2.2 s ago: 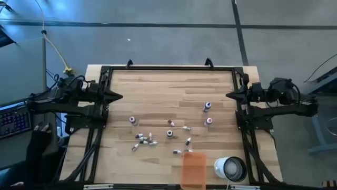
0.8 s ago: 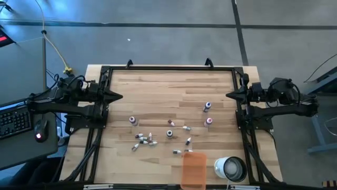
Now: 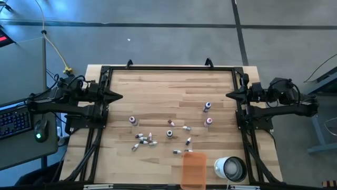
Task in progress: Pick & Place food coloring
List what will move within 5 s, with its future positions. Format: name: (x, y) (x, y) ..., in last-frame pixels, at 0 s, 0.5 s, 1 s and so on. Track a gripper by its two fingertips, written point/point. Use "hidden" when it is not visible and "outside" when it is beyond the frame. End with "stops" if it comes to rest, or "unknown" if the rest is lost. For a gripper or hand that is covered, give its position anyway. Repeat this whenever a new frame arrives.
robot's left gripper: (124, 97)/(124, 97) (124, 97)/(124, 97) (124, 97)/(124, 97) (124, 97)/(124, 97) (124, 97)/(124, 97) (124, 97)/(124, 97) (124, 97)/(124, 97) (124, 97)/(124, 97) (125, 98)/(125, 98) (127, 98)/(127, 98) (133, 95)/(133, 99)
robot's right gripper: (225, 95)/(225, 95) (225, 95)/(225, 95) (225, 95)/(225, 95) (225, 95)/(225, 95) (225, 95)/(225, 95) (225, 95)/(225, 95) (225, 95)/(225, 95) (225, 95)/(225, 95) (225, 95)/(225, 95) (226, 82)/(226, 82) (203, 85)/(203, 83)

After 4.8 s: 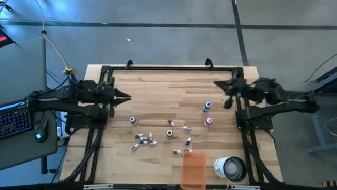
blue food coloring bottle: (207, 107) (207, 107) (207, 107) (207, 107) (206, 107) (204, 107) (191, 112) (186, 143) (187, 154) stops
robot's right gripper: (212, 83)/(212, 83) (197, 91)/(199, 87) (207, 100)/(208, 97) (207, 105)/(208, 102) (206, 105)/(207, 103) (204, 104)/(205, 103) (194, 105)/(194, 104) (187, 141)/(187, 139) (187, 155)/(187, 154) (187, 152)/(187, 150) (187, 151)/(186, 148)

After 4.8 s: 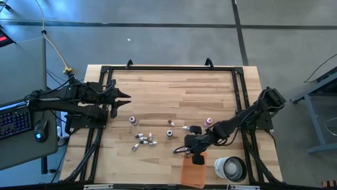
robot's right gripper: (187, 151)/(186, 148) (187, 154)/(186, 151) (190, 154)/(190, 150) (201, 129)/(201, 125) (208, 120)/(209, 117) stops

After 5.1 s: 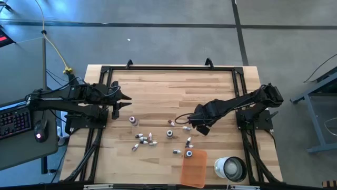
robot's right gripper: (209, 119)/(211, 116) (210, 118)/(212, 116) (210, 119)/(213, 116) (210, 120)/(212, 117) (211, 121)/(213, 119) (210, 119)/(212, 117) (213, 121)/(216, 119) (213, 120)/(215, 118) (210, 117)/(213, 115) (212, 122)/(215, 120) (217, 120)/(219, 119)

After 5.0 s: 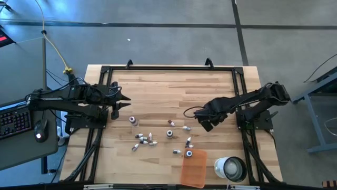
robot's right gripper: (217, 120)/(219, 119) (216, 117)/(218, 114) (215, 116)/(217, 114) (215, 116)/(217, 112) (215, 117)/(217, 114) (214, 115)/(217, 112) (210, 113)/(213, 110) (210, 114)/(213, 111) stops

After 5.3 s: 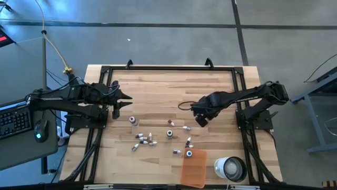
robot's left gripper: (132, 99)/(132, 103) (132, 99)/(132, 103) (132, 99)/(132, 103) (132, 99)/(132, 103) (132, 99)/(132, 103) (132, 99)/(132, 103) (132, 99)/(132, 103) (132, 99)/(132, 103) (133, 97)/(133, 101) (134, 97)/(134, 101) (133, 116)/(132, 119)
robot's right gripper: (209, 115)/(210, 114) (202, 129)/(202, 128) (205, 152)/(205, 151) (208, 151)/(209, 150) (204, 149)/(205, 148) (202, 153)/(204, 152) (196, 146)/(198, 144) (189, 110)/(190, 107) (189, 109)/(190, 106) (190, 105)/(191, 102) (190, 105)/(192, 102)

